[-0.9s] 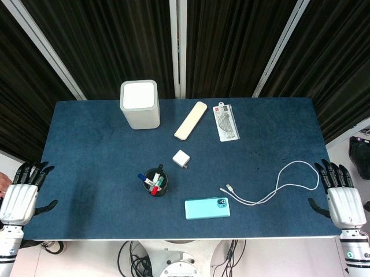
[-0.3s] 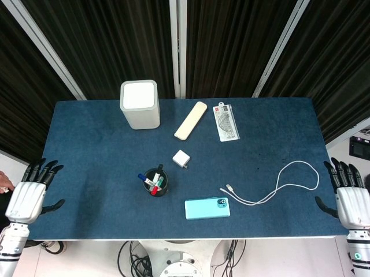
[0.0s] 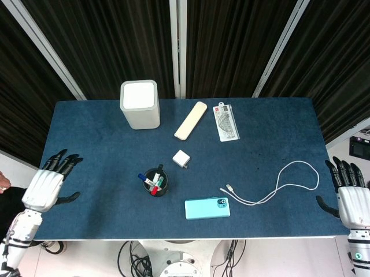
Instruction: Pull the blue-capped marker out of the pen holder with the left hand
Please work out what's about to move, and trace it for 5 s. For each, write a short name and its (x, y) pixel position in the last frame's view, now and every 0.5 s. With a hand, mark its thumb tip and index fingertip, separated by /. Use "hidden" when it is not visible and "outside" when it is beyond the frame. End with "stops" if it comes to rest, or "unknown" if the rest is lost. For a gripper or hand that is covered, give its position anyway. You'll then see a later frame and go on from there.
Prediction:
blue-capped marker: (149, 182) (149, 182) (149, 182) (149, 182) (149, 182) (149, 182) (151, 182) (150, 178) (132, 161) (124, 161) (127, 174)
red-capped marker: (155, 188) (155, 188) (155, 188) (155, 188) (155, 188) (156, 188) (159, 184) (160, 176) (161, 176) (158, 184) (154, 188)
left robot hand: (80, 193)/(83, 159) (111, 188)/(120, 160) (128, 186)/(138, 163) (139, 185)/(145, 170) (143, 184)/(146, 173) (145, 183)/(145, 174) (145, 183)/(145, 175) (143, 181)/(141, 174) (125, 167)/(121, 161) (117, 162)/(116, 156) (107, 163)/(105, 137)

